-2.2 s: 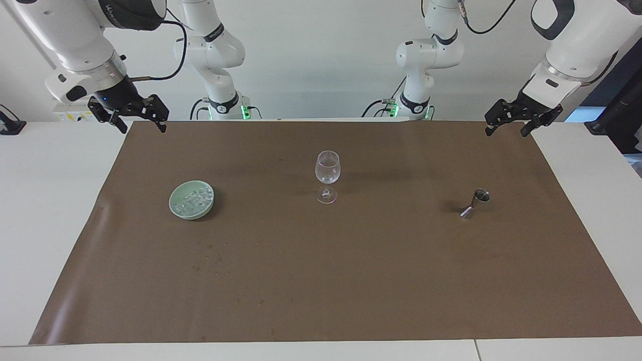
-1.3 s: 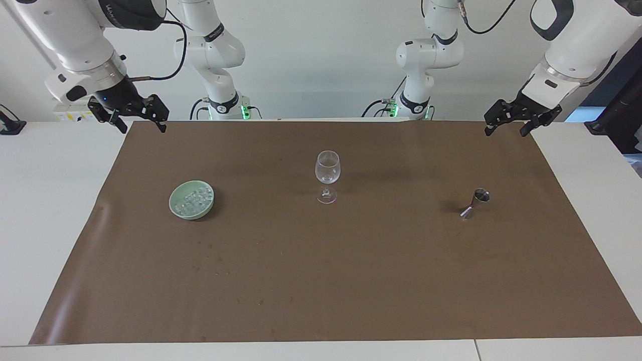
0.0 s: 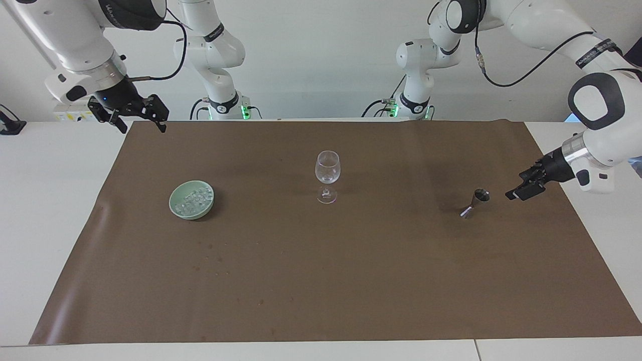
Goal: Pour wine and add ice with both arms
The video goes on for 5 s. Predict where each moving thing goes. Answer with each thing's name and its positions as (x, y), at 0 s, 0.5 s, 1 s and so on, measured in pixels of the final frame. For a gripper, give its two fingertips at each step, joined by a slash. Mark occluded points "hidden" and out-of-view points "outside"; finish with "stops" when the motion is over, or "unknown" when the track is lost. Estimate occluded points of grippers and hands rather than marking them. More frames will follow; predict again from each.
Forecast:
metal jigger: (475, 204) (475, 204) (475, 204) (475, 204) (475, 204) (475, 204) (475, 204) (475, 204) (475, 203) (475, 203) (469, 190)
robot's left gripper: (509, 196)/(522, 178) (524, 221)/(517, 195) (518, 219)/(506, 194) (497, 209)/(483, 185) (485, 207)/(467, 187) (481, 209)/(459, 192) (484, 212)/(461, 194) (482, 214)/(459, 197) (478, 213)/(462, 202) (474, 210)/(468, 206) (479, 201)/(473, 197)

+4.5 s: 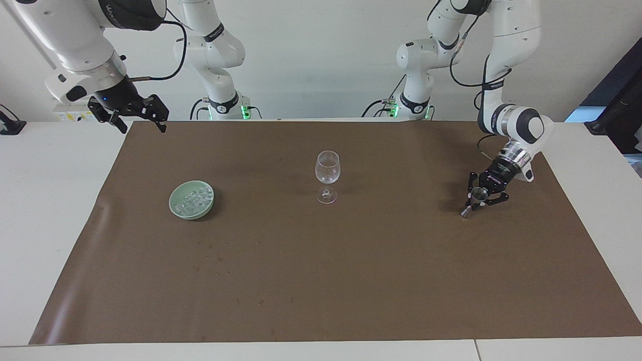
metal jigger: (475, 203) (469, 189) (450, 178) (393, 170) (362, 162) (354, 162) (353, 162) stops
robot's left gripper: (474, 210)/(468, 206) (479, 200)/(473, 196) (453, 187)/(447, 182) (393, 179)/(388, 174) (363, 172)/(358, 167) (355, 170)/(352, 166) (353, 170)/(351, 166) (354, 170)/(353, 167) stops
robot's right gripper: (126, 130)/(162, 130) (126, 130)/(162, 130) (126, 130)/(162, 130) (126, 130)/(162, 130) (126, 130)/(162, 129) (125, 129)/(162, 129) (126, 129)/(163, 129) (131, 143)/(166, 142) (145, 158)/(177, 158) (169, 186)/(199, 186) (173, 187)/(202, 187)

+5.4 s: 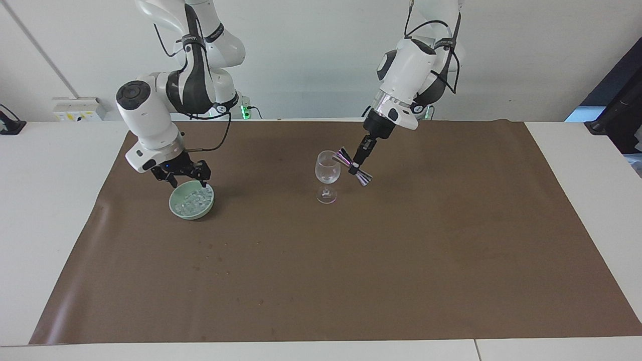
metal jigger: (352, 166) (351, 166) (348, 166) (348, 167) (349, 167) (348, 167) (347, 168) (362, 173) (391, 177) (441, 185) (473, 197)
robot's left gripper: (351, 173)/(353, 171) (350, 173)/(352, 171) (348, 172)/(351, 171) (347, 173)/(351, 172) (348, 173)/(352, 172) (345, 171)/(350, 170) (344, 173)/(349, 172) (351, 174)/(353, 171) (392, 186)/(390, 182) (445, 194)/(441, 188) (475, 206)/(470, 201)
robot's right gripper: (176, 186)/(203, 186) (181, 194)/(203, 194) (188, 201)/(208, 202) (189, 199)/(209, 200) (185, 198)/(205, 199) (188, 197)/(205, 198) stops

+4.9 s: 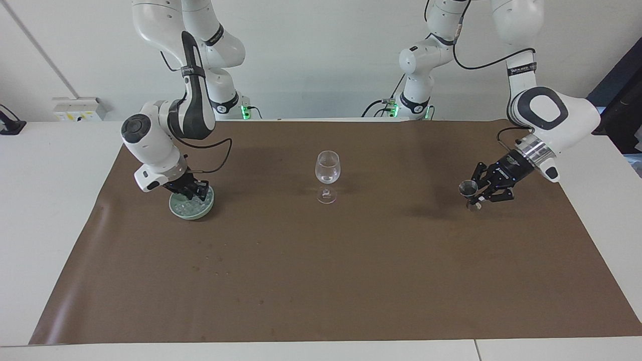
metal jigger: (470, 194) (478, 201) (481, 202) (473, 199) stops
clear ice cube: (200, 200) (200, 200) (199, 200) (198, 200) (198, 199) (198, 199) (196, 197) (194, 194) (213, 186) (264, 164) (310, 151)
robot's left gripper: (472, 203)/(467, 198) (492, 210)/(487, 205) (479, 209)/(474, 205) (474, 206)/(468, 202) (470, 208)/(465, 204) (479, 210)/(462, 199) (486, 207)/(462, 191) (490, 197)/(470, 181) (513, 184)/(502, 167) (536, 173)/(534, 157) (491, 168)/(509, 155)
robot's right gripper: (190, 199)/(203, 200) (193, 199)/(202, 200) (193, 199)/(202, 200) (194, 199)/(201, 200) (194, 199)/(201, 200) (194, 198)/(201, 199) (193, 197)/(200, 197) (191, 193)/(198, 193) (211, 184)/(218, 185) (262, 162)/(269, 164) (310, 149)/(317, 151)

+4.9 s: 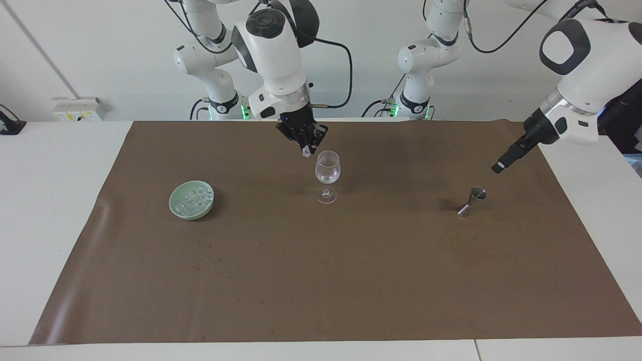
clear ice cube: (307, 151) (328, 150) (329, 152) (328, 154) (328, 170) (328, 176) stops
robot's left gripper: (496, 170)/(512, 156) (474, 150)/(502, 144) (482, 137)/(512, 132) (480, 122)/(512, 121) (485, 122)/(517, 120) (485, 124)/(518, 122) (485, 125)/(518, 123) (485, 125)/(517, 123) (483, 126)/(516, 125) (483, 128)/(518, 130) (484, 129)/(519, 131)
robot's right gripper: (306, 151)/(313, 152) (329, 148)/(336, 150) (329, 152)/(335, 153) (326, 153)/(334, 154) (326, 151)/(335, 153) (312, 153)/(329, 156) (233, 155)/(261, 164) (158, 146)/(188, 153) (123, 120)/(154, 126) (130, 129)/(161, 135) (122, 127)/(155, 133)

